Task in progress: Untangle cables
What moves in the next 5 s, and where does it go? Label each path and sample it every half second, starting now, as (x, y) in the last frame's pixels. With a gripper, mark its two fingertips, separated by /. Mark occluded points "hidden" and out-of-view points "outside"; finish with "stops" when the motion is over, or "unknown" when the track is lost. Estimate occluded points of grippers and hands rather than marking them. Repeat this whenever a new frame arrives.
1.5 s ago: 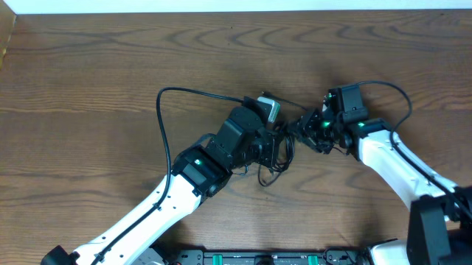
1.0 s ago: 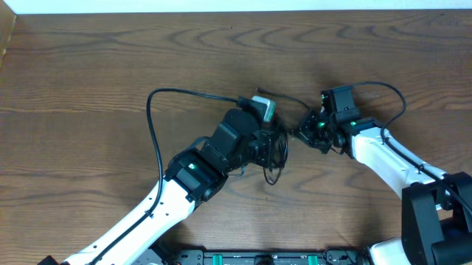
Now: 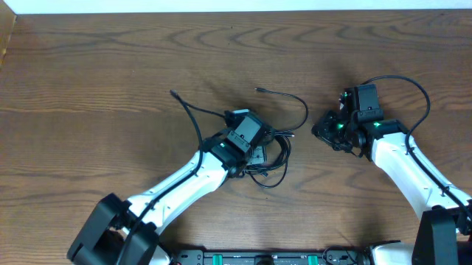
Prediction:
tangled black cables: (272, 147) (271, 147) (271, 146) (265, 144) (267, 140) (268, 137) (271, 140) (282, 144) stops
robot's left gripper: (240, 150)/(262, 148) (240, 160)/(251, 154) (244, 158)/(245, 157) (241, 160)/(242, 159) (245, 160)/(247, 157) (248, 159)/(252, 155) (250, 157)/(251, 156) (260, 141)/(261, 141) (255, 139)/(266, 140) (261, 179)/(280, 158) (280, 178)/(289, 152)
robot's right gripper: (313, 129)/(317, 132) (315, 132)/(320, 136) (317, 132)/(322, 136) (317, 132)/(323, 136) (317, 132)/(325, 137) (317, 132)/(325, 138) (317, 133)/(325, 138) (310, 133)/(318, 138) (293, 134)/(302, 138) (319, 127)/(331, 134) (327, 131)/(339, 138)

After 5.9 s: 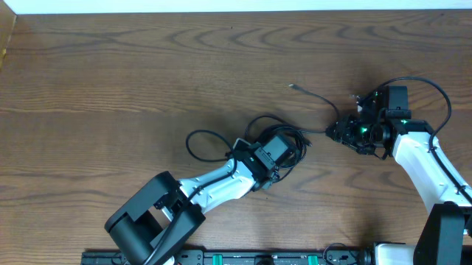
tangled black cables: (288, 137) (281, 132) (282, 134) (284, 138) (285, 143) (278, 133) (271, 124) (270, 122) (274, 127) (283, 126) (290, 126)
robot's left gripper: (273, 165)/(273, 164) (260, 133)/(261, 133) (265, 128)/(266, 128) (269, 134)/(270, 134) (272, 137)/(273, 137) (284, 135)/(285, 135) (255, 117)/(256, 117) (250, 109)/(251, 109) (264, 112)/(265, 112) (271, 115)/(272, 115) (284, 119)/(285, 120)
robot's right gripper: (327, 131)/(340, 138) (317, 130)/(328, 134) (300, 133)/(307, 134) (277, 133)/(286, 129) (281, 126)/(297, 118) (293, 121)/(294, 121) (312, 129)/(314, 129) (322, 133)/(326, 133) (310, 125)/(327, 121) (291, 128)/(302, 126) (298, 125)/(307, 126)

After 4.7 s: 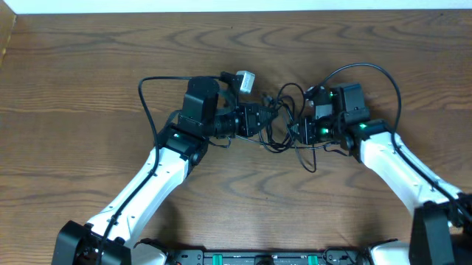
tangled black cables: (285, 127) (293, 125) (284, 130) (276, 135) (278, 135) (283, 136) (280, 137) (247, 136) (250, 129) (263, 134) (272, 133)
robot's left gripper: (277, 114)/(278, 114) (276, 117)/(277, 117) (249, 113)/(257, 111) (256, 131)/(270, 130) (262, 133)/(275, 134) (269, 125)/(270, 125) (264, 127)/(265, 126) (225, 131)/(226, 131) (253, 111)/(254, 110) (265, 115)/(266, 115) (280, 112)/(280, 112)
robot's right gripper: (289, 128)/(298, 127) (311, 130)/(320, 132) (300, 130)/(300, 130) (292, 131)/(292, 131) (292, 133)/(292, 133) (295, 141)/(295, 141) (290, 142)/(290, 142) (299, 136)/(299, 136) (304, 132)/(311, 133) (306, 131)/(316, 132) (305, 128)/(318, 129)

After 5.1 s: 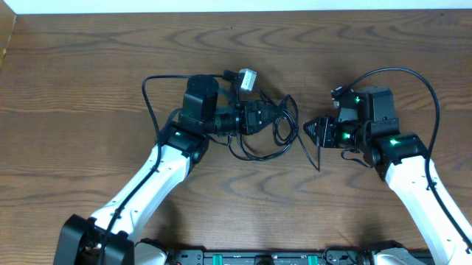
tangled black cables: (274, 133) (276, 136) (276, 138) (278, 139) (289, 132) (299, 123) (298, 125) (290, 136) (286, 144) (283, 152) (276, 154)
robot's left gripper: (281, 113)/(282, 113) (285, 120)/(286, 120) (287, 114)/(288, 115) (288, 113)/(289, 114) (293, 127)/(293, 128) (288, 124)/(291, 126) (254, 122)/(280, 119) (244, 125)/(273, 131) (258, 123)/(290, 138) (264, 117)/(292, 130) (263, 118)/(264, 119)
robot's right gripper: (305, 126)/(317, 128) (303, 115)/(315, 117) (291, 119)/(303, 119) (289, 115)/(304, 114) (319, 101)/(319, 101) (328, 86)/(328, 86) (324, 97)/(324, 97) (313, 115)/(313, 115) (305, 124)/(305, 124) (297, 129)/(297, 129) (292, 137)/(293, 137)

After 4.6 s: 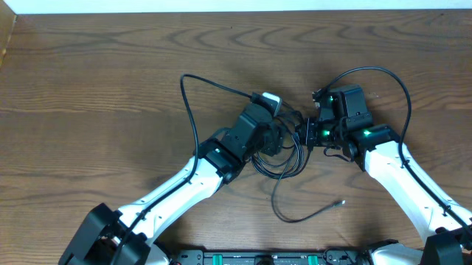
tangled black cables: (282, 153) (274, 154) (272, 145) (269, 129) (282, 121) (299, 116) (316, 110) (301, 106) (296, 116) (289, 129) (283, 127)
robot's left gripper: (266, 120)/(286, 128) (258, 116)/(260, 116) (245, 107)/(247, 106) (269, 85)/(270, 85) (280, 105)/(280, 106) (285, 100)/(285, 101) (264, 95)/(265, 95) (223, 95)/(224, 95) (198, 99)/(199, 99) (228, 95)/(228, 95) (229, 97)/(230, 97)
robot's right gripper: (297, 130)/(297, 130) (291, 139)/(295, 139) (294, 144)/(306, 144) (308, 142)/(326, 143) (302, 125)/(319, 126) (298, 130)/(298, 130) (365, 113)/(365, 113) (396, 111)/(396, 111) (411, 125)/(414, 126) (375, 126)/(391, 136) (326, 120)/(341, 126)

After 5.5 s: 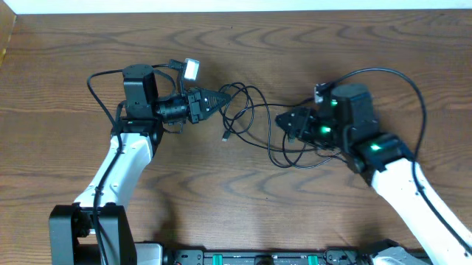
tangled black cables: (282, 127) (281, 127) (278, 127) (278, 127) (277, 127) (274, 127) (268, 130) (273, 119) (271, 116) (265, 113) (264, 113)
robot's left gripper: (230, 97)/(230, 98) (230, 97)/(230, 98) (230, 97)/(230, 98) (230, 97)/(230, 98) (230, 98)/(230, 99) (229, 99)/(230, 99) (211, 110)/(214, 108) (228, 82)/(228, 83) (229, 72)/(230, 73) stops
robot's right gripper: (277, 119)/(289, 126) (256, 100)/(262, 108) (254, 104)/(254, 104) (263, 98)/(271, 105) (261, 94)/(265, 102) (253, 92)/(253, 92) (290, 90)/(290, 90) (328, 114)/(333, 116) (307, 119)/(321, 124) (279, 111)/(294, 116) (275, 118)/(275, 118)

